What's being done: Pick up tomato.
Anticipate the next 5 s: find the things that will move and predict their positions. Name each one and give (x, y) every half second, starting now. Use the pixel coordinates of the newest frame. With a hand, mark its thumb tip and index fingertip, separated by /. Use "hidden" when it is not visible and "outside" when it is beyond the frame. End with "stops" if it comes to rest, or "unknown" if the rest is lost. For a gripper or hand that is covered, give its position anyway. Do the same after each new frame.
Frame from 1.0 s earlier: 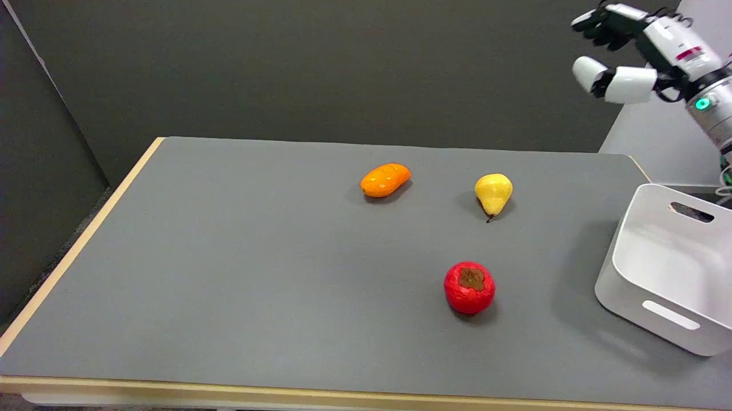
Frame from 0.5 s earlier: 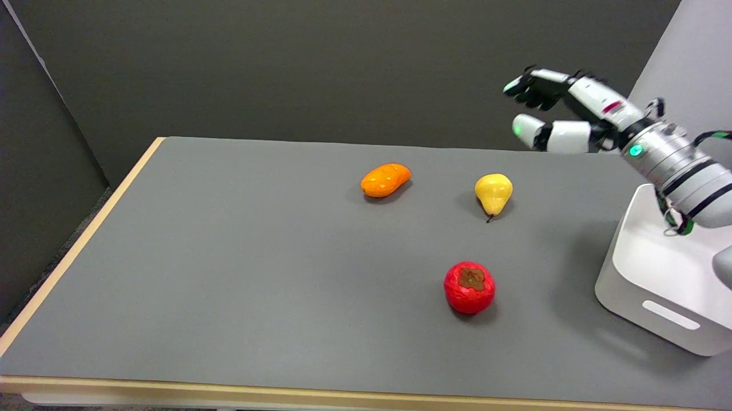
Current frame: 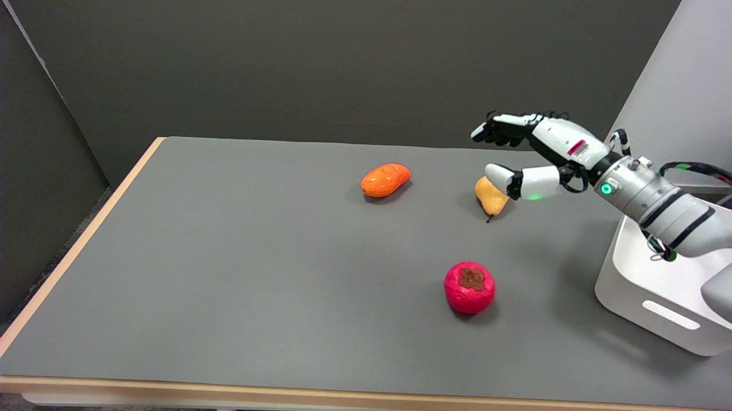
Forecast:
white five-fingered robot hand: (487, 170)/(472, 136) (487, 200)/(466, 167) (483, 229)/(458, 195) (471, 252)/(444, 214) (469, 266)/(443, 228) (468, 262)/(446, 227) (467, 258)/(448, 226) (471, 266)/(453, 236) (475, 271)/(454, 240) stops

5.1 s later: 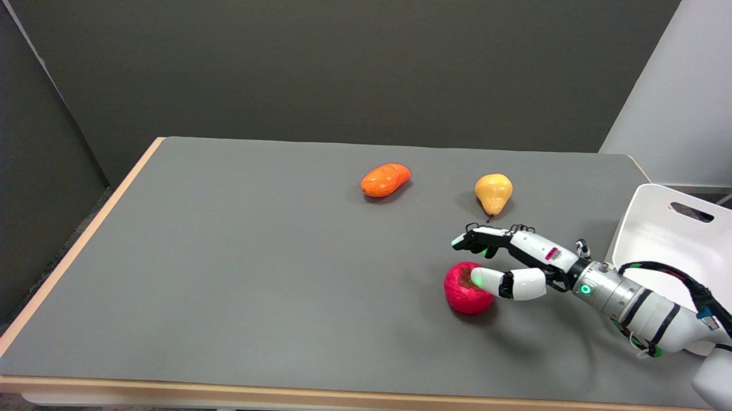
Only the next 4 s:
red tomato: (469, 288) (469, 288) (469, 288) (469, 288) (469, 288) (470, 287) (473, 276) (477, 248) (495, 178)
white five-fingered robot hand: (472, 274)/(452, 244) (471, 277)/(451, 247) (468, 282)/(447, 249) (463, 285)/(443, 250) (463, 288)/(445, 251) (465, 292)/(447, 254) (467, 289)/(451, 250) (468, 257)/(467, 219) (482, 185)/(495, 148)

